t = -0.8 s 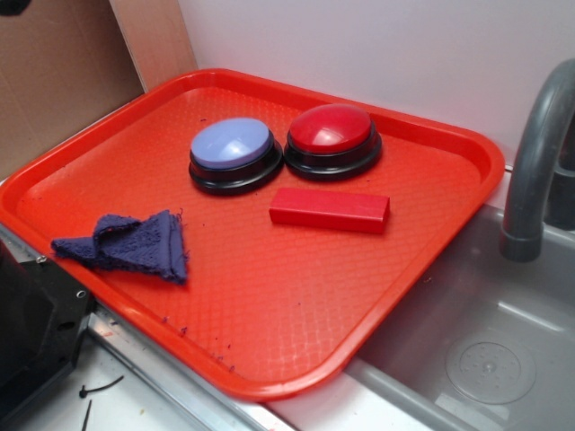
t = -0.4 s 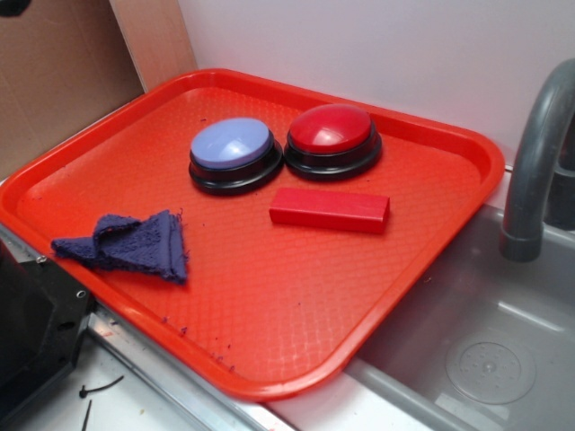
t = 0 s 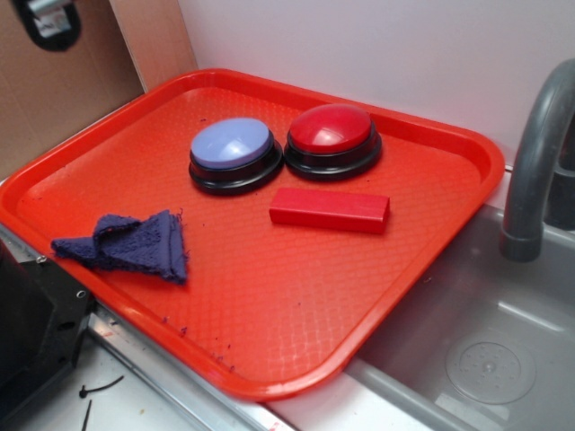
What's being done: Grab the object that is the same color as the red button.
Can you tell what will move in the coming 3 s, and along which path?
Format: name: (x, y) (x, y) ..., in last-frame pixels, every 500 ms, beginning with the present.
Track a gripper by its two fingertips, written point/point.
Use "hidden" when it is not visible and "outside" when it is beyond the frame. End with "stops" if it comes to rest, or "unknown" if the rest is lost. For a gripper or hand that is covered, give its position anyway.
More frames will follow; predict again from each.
red rectangular block: (330, 210) (330, 210) (330, 211) (331, 211) (332, 212) (305, 215) (223, 122)
robot's right gripper: (53, 9)/(78, 39) (187, 65)/(193, 117) (291, 136)/(285, 185) (359, 197)/(343, 242) (365, 207)/(351, 249) (348, 212)/(333, 247) (268, 131)/(273, 156)

